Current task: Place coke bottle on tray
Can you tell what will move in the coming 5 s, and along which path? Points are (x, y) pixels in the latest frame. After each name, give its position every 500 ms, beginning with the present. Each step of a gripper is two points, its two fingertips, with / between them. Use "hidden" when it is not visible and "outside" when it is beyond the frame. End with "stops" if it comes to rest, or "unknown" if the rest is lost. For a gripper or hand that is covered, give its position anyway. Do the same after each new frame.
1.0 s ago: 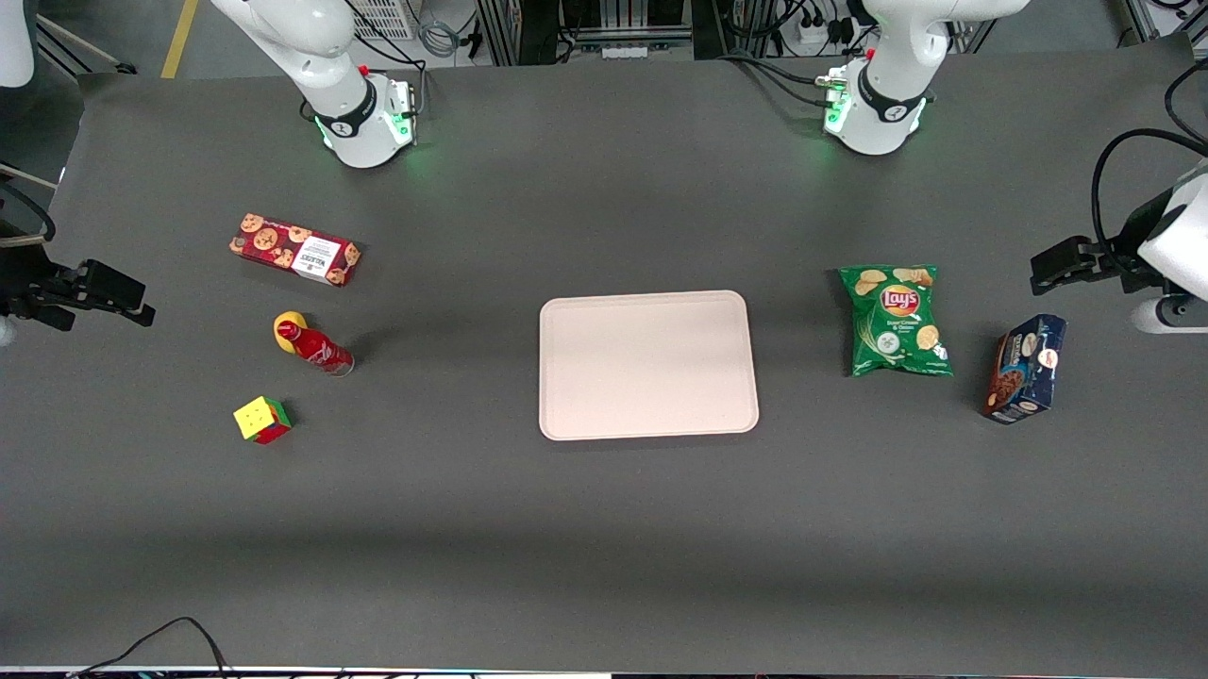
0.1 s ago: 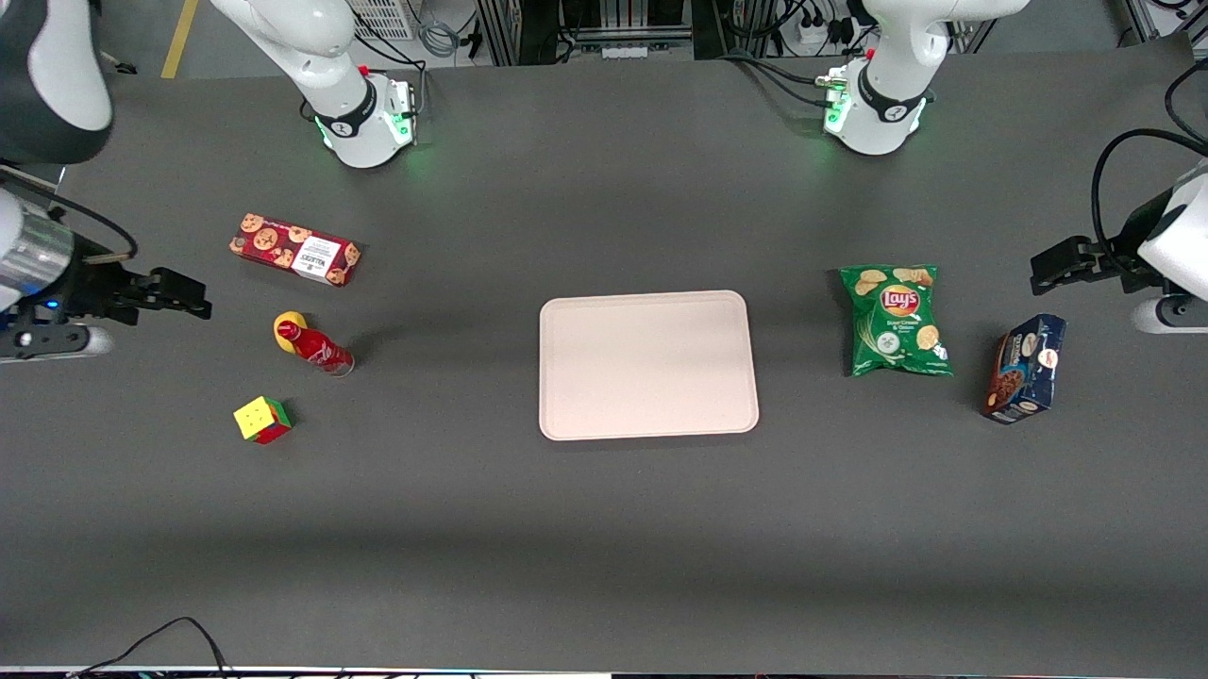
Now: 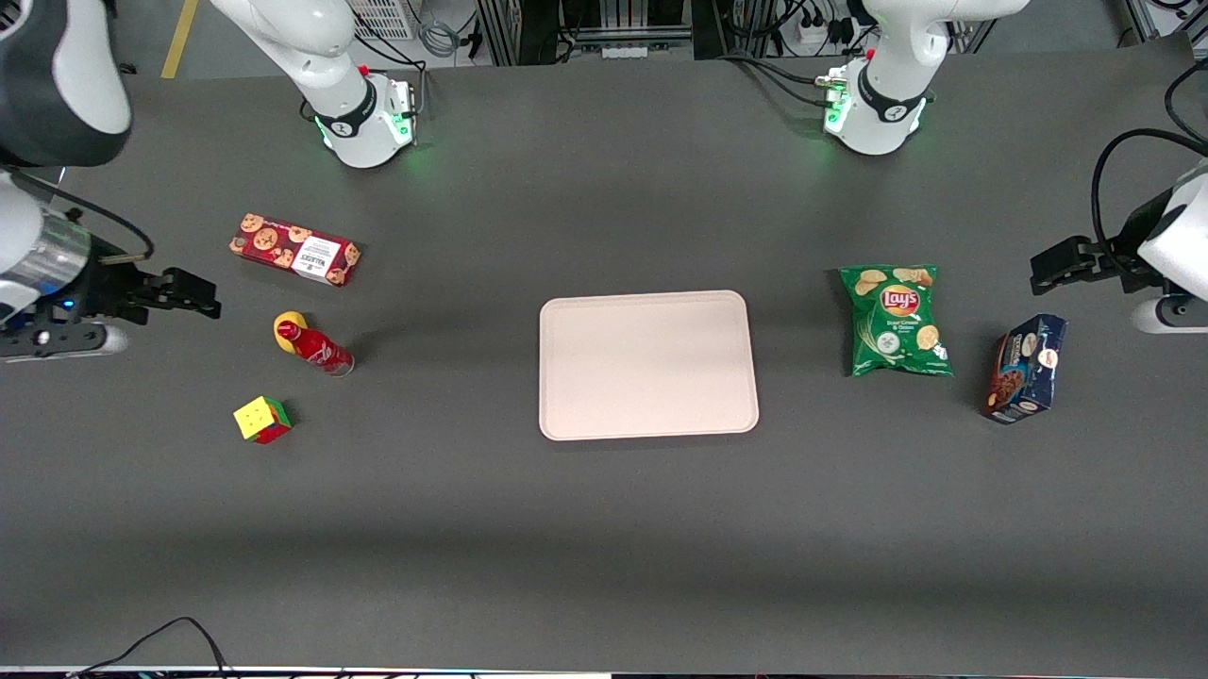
red coke bottle: (319, 349) (319, 349) (319, 349) (319, 349) (319, 349) (319, 349) (319, 349) (310, 349) (272, 331) (335, 298) (476, 270)
gripper: (151, 319)/(218, 313) (212, 318)/(272, 312) (244, 327)/(299, 319) (257, 336)/(310, 326) (265, 338)/(312, 329) (274, 340)/(313, 333) (287, 340)/(304, 337) (281, 340)/(298, 337) (226, 314)/(248, 310) (288, 276)/(312, 272) (442, 240)/(466, 238)

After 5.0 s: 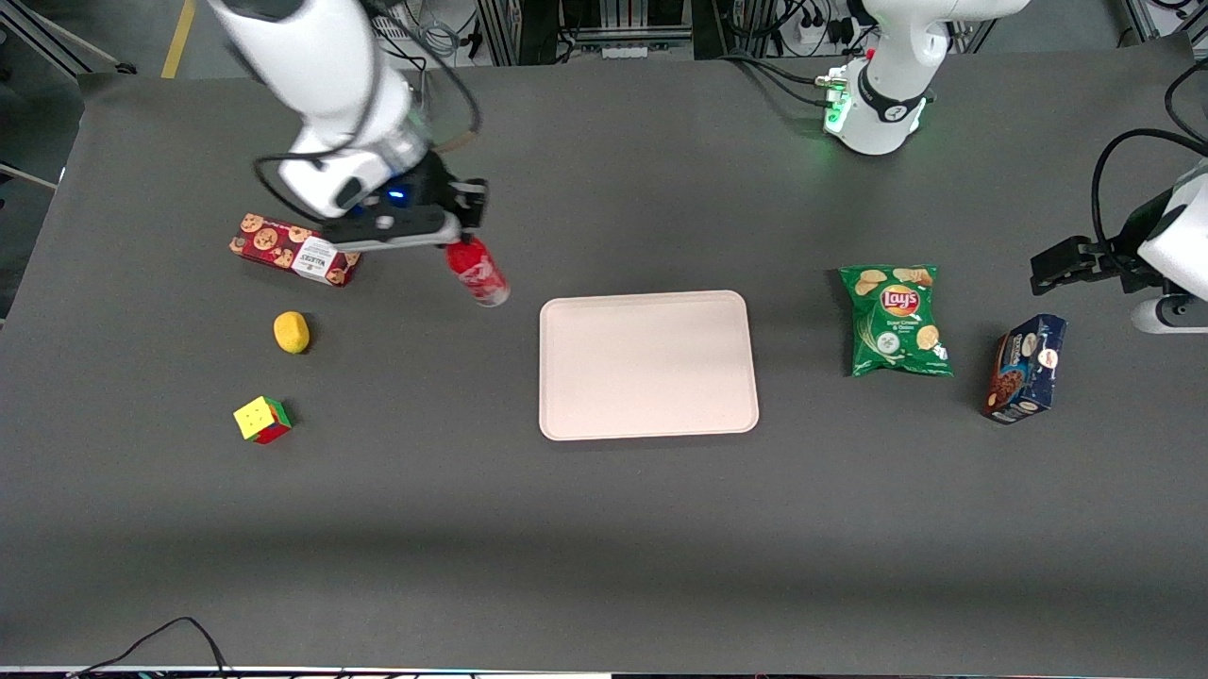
red coke bottle: (476, 270) (544, 317) (567, 348) (564, 355) stops
gripper: (440, 240)/(463, 238) (545, 293)/(566, 293) (554, 331)/(573, 331) (551, 341)/(570, 341) (538, 345)/(576, 347) (519, 351)/(576, 358) (360, 365)/(425, 370) (189, 333)/(259, 332) (119, 318)/(190, 316) stops

